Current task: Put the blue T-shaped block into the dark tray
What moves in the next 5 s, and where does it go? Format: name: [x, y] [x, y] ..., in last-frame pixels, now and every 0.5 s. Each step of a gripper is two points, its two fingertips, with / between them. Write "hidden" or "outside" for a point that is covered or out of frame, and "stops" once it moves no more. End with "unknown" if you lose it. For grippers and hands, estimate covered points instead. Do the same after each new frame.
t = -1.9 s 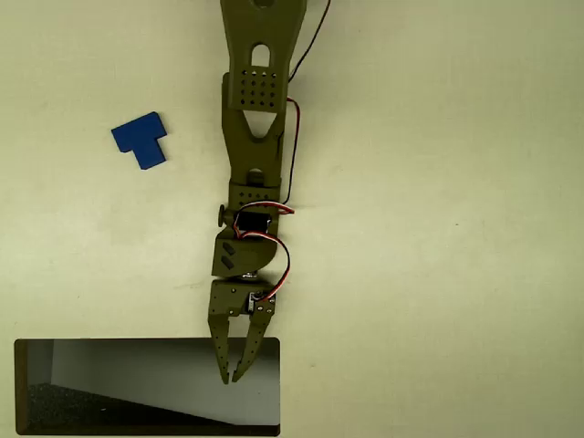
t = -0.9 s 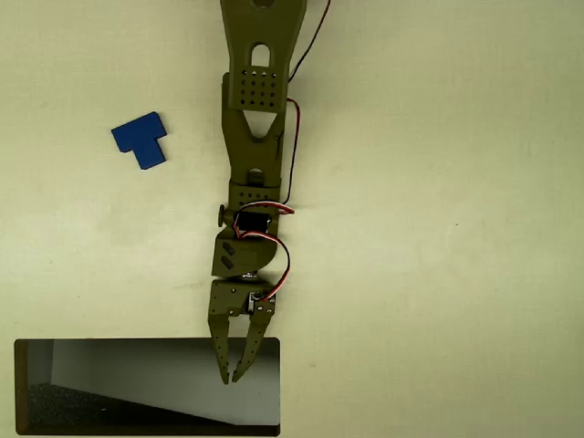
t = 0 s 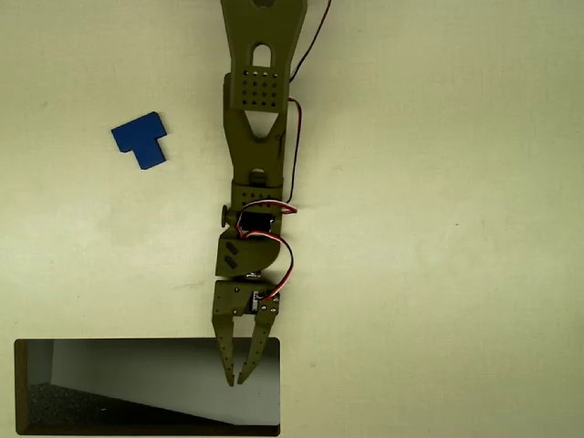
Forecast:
blue T-shaped block: [141, 139] [141, 139] [141, 139] [141, 139] [156, 163] [177, 191] [217, 231] hidden [235, 240] stops
olive green gripper: [232, 386]/[240, 384] [188, 436]/[209, 436] [140, 275]/[153, 272] [91, 111]/[97, 107] [124, 138]/[130, 134] [159, 171]/[166, 167] [203, 234]/[211, 230] [234, 280]/[244, 276] [250, 226]/[258, 226] [255, 186]/[263, 188] [240, 201]/[248, 203]

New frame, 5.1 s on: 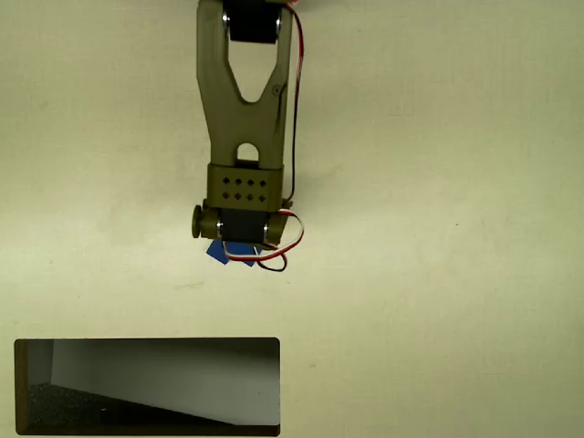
blue T-shaped block: [235, 240] [218, 273] [215, 310] hidden [144, 339] hidden hidden hidden hidden hidden hidden
olive green gripper: [236, 206]/[245, 209] [218, 250]/[225, 254] [200, 287]/[206, 291] [120, 436]/[129, 436] [190, 374]/[198, 373] [211, 380]/[220, 379] [224, 382]/[233, 381] [237, 384]/[245, 382] [250, 386]/[258, 384] stops

